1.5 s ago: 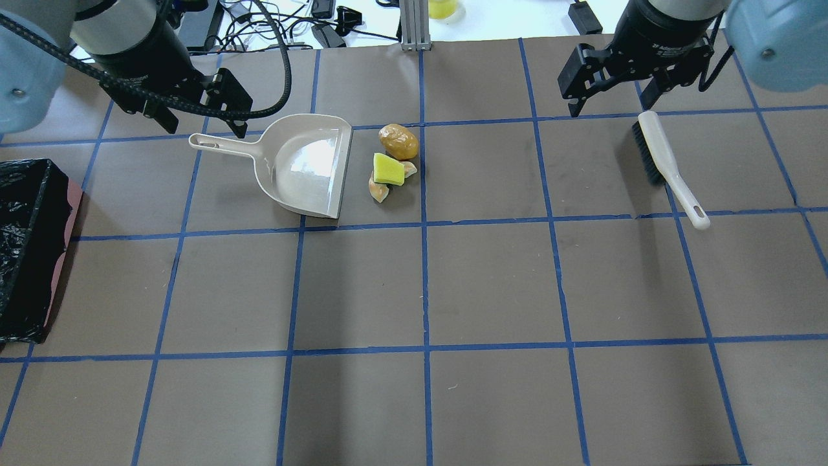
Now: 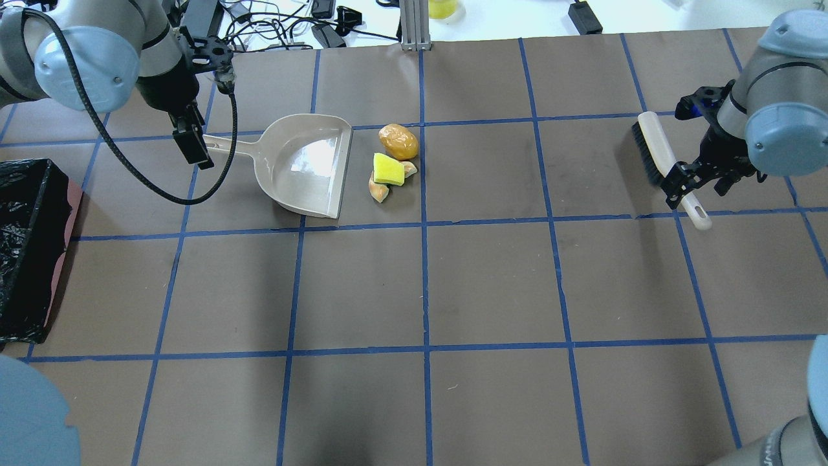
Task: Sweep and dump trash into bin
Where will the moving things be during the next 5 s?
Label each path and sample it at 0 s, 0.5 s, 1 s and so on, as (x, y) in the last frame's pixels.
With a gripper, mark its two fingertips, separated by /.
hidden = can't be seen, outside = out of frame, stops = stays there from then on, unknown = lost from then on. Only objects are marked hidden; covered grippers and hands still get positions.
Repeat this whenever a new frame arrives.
white brush with black bristles: (666, 164) (666, 164) (663, 165) (658, 163) (653, 157) (647, 152) (587, 147) (506, 157) (455, 173) (431, 177) (411, 176)
robot's left gripper: (202, 130)/(210, 169) (208, 112)/(202, 151) (219, 123)/(212, 159) (221, 138)/(212, 172) (227, 143)/(218, 176) (228, 149)/(221, 173) (226, 153)/(222, 169) stops
robot's right gripper: (672, 204)/(717, 193) (668, 215)/(710, 205) (673, 219)/(702, 212) (680, 218)/(694, 216) (680, 211)/(694, 209) (658, 204)/(673, 204) (587, 198)/(601, 199) (503, 209)/(518, 209) (451, 228)/(466, 229) (425, 235)/(439, 236) (405, 233)/(420, 235)

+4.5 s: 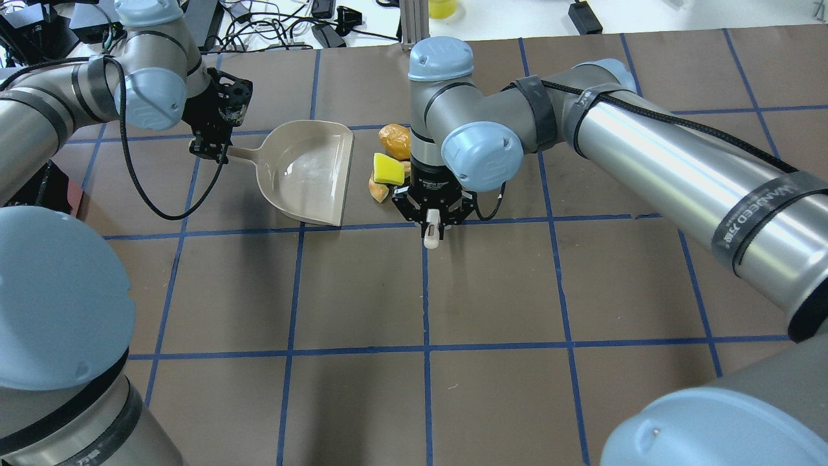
beige dustpan: (294, 168) (294, 168) (294, 168) (294, 168) (294, 168) (294, 168) (293, 167) (293, 163) (292, 158) (248, 153) (182, 154)
white brush with black bristles: (432, 177) (411, 176) (390, 174) (366, 173) (337, 173) (307, 170) (312, 156) (370, 133) (428, 110) (542, 125) (644, 143)
orange-brown potato: (399, 141) (394, 141) hidden hidden hidden hidden hidden hidden (305, 135) (261, 129) (197, 129)
yellow sponge piece: (388, 170) (387, 170) (372, 169) (350, 168) (315, 170) hidden hidden hidden (285, 170) (238, 166) (170, 169)
small croissant: (389, 181) (388, 181) hidden hidden hidden hidden hidden hidden (316, 171) (271, 167) (205, 171)
robot's left gripper: (229, 153)/(225, 165) (229, 153)/(225, 165) (230, 153)/(226, 165) (230, 153)/(226, 165) (230, 153)/(226, 165) (230, 153)/(226, 165) (230, 153)/(226, 165) (231, 152)/(227, 164) (228, 148)/(225, 160) (196, 143)/(192, 156) (107, 139)/(101, 153)
robot's right gripper: (426, 235)/(441, 236) (406, 234)/(420, 235) (385, 231)/(399, 233) (362, 226)/(375, 228) (330, 229)/(344, 232) (299, 224)/(313, 228) (277, 217)/(292, 221) (334, 214)/(348, 217) (414, 173)/(429, 177) (541, 157)/(555, 161) (663, 196)/(677, 197)

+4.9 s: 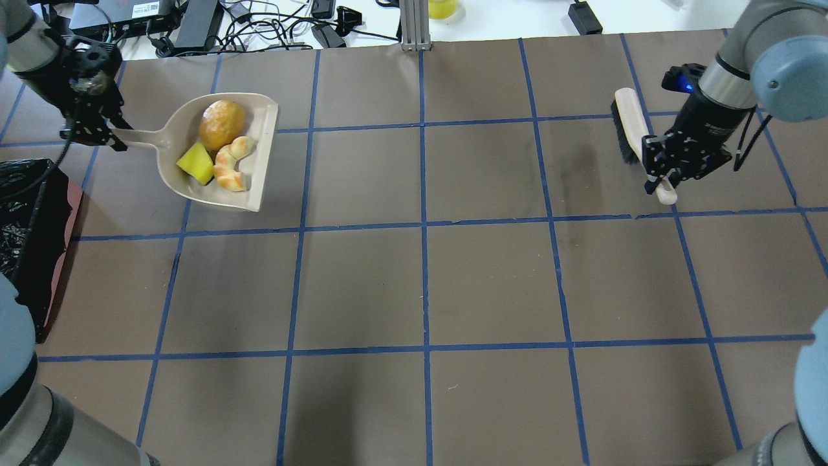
beige dustpan: (207, 148) (83, 179) (17, 197) (2, 201) (0, 199) hidden hidden hidden (0, 223) (0, 228) (0, 236)
white brush with black bristles: (639, 141) (662, 152) (671, 158) (670, 160) stops
orange-brown potato: (221, 124) (102, 149) hidden hidden hidden hidden hidden hidden hidden hidden hidden
yellow sponge piece: (195, 163) (68, 192) hidden hidden hidden hidden hidden hidden hidden hidden hidden
small croissant: (230, 164) (102, 197) hidden hidden hidden hidden hidden hidden hidden hidden hidden
robot's left gripper: (132, 139)/(126, 153) outside outside outside outside outside outside outside outside outside outside
robot's right gripper: (644, 189)/(658, 191) (687, 203)/(700, 204) (685, 206)/(699, 207) (684, 207)/(697, 208) (681, 209)/(696, 210) (679, 209)/(698, 210) (685, 194)/(715, 195) (705, 153)/(761, 154) (746, 118)/(814, 118) (730, 81)/(804, 85) (623, 84)/(696, 90)

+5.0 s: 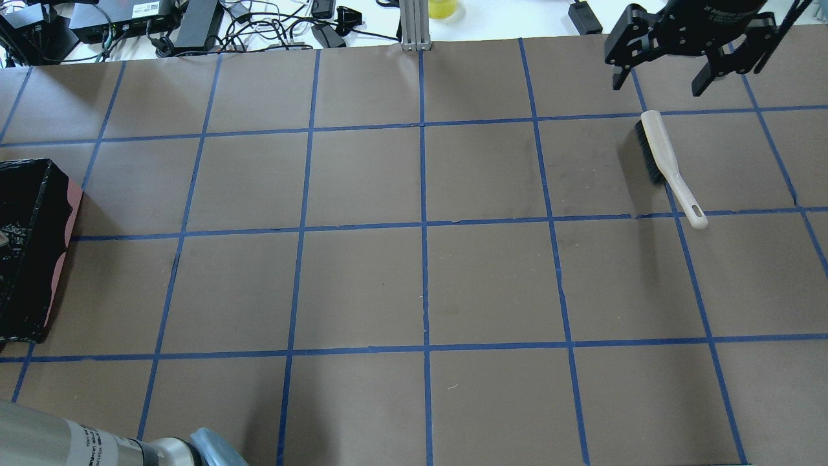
beige dustpan: (0, 237) hidden (0, 242) hidden hidden hidden hidden hidden hidden (37, 159) (104, 132)
robot's left gripper: outside outside outside outside outside outside outside outside outside outside (18, 82)/(9, 100)
robot's right gripper: (619, 85)/(692, 91) (574, 99)/(647, 102) (566, 118)/(637, 119) (569, 125)/(640, 121) (571, 137)/(642, 133) (572, 142)/(643, 138) (571, 139)/(643, 134) (569, 121)/(640, 117) stops

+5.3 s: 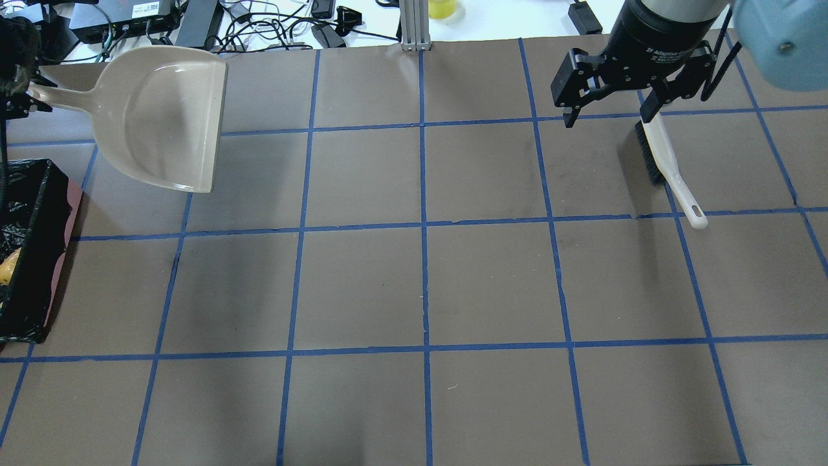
beige dustpan: (147, 114) (190, 126) (233, 138) (263, 149) (275, 156) (279, 157) (284, 159) (289, 161) stops
robot's left gripper: (56, 93)/(51, 111) (113, 126)/(109, 141) (160, 119)/(154, 133) (199, 126)/(192, 138) (211, 134)/(205, 145) (217, 140)/(211, 151) (219, 142)/(213, 153) (224, 144)/(219, 156) (227, 147)/(223, 159) (227, 146)/(222, 162) (228, 126)/(229, 144)

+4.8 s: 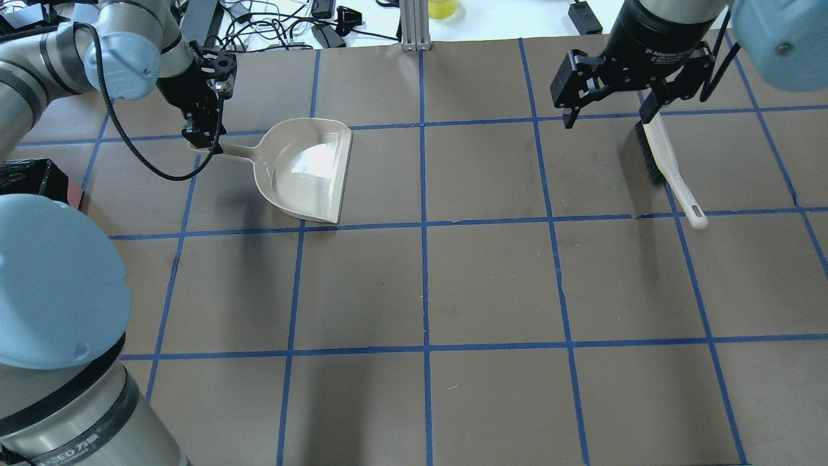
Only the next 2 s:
robot's left gripper: (223, 137)/(220, 155) (240, 110)/(247, 130) (222, 93)/(248, 114) (192, 104)/(235, 117) (179, 141)/(226, 146)

